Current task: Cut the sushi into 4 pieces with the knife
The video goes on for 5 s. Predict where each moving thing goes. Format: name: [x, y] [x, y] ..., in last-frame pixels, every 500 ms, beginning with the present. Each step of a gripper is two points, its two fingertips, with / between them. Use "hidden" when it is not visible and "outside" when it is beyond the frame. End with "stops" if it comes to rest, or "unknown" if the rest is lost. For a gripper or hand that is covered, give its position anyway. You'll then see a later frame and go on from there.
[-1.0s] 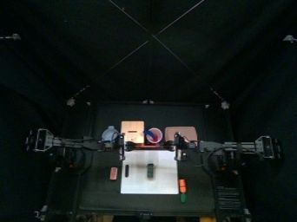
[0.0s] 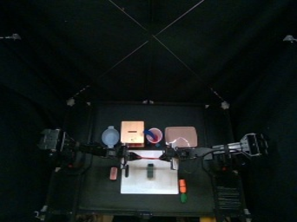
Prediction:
red knife: [150, 158] [150, 162] [151, 165] [150, 165] [150, 166] [150, 166] [151, 164] [152, 167] [151, 169] stops
left gripper: [141, 159]/[141, 157] [140, 162]/[140, 161] [141, 165]/[141, 164] [141, 166]/[141, 164] [141, 167]/[141, 165] [142, 167]/[142, 165] [142, 165]/[142, 163] [142, 167]/[142, 166] [142, 170]/[142, 168] [142, 171]/[142, 169] [142, 172]/[142, 171]
right gripper: [155, 159]/[155, 157] [154, 163]/[154, 161] [155, 165]/[155, 164] [155, 166]/[155, 164] [154, 167]/[154, 165] [154, 167]/[154, 165] [156, 165]/[156, 163] [156, 168]/[156, 166] [156, 170]/[156, 168] stops

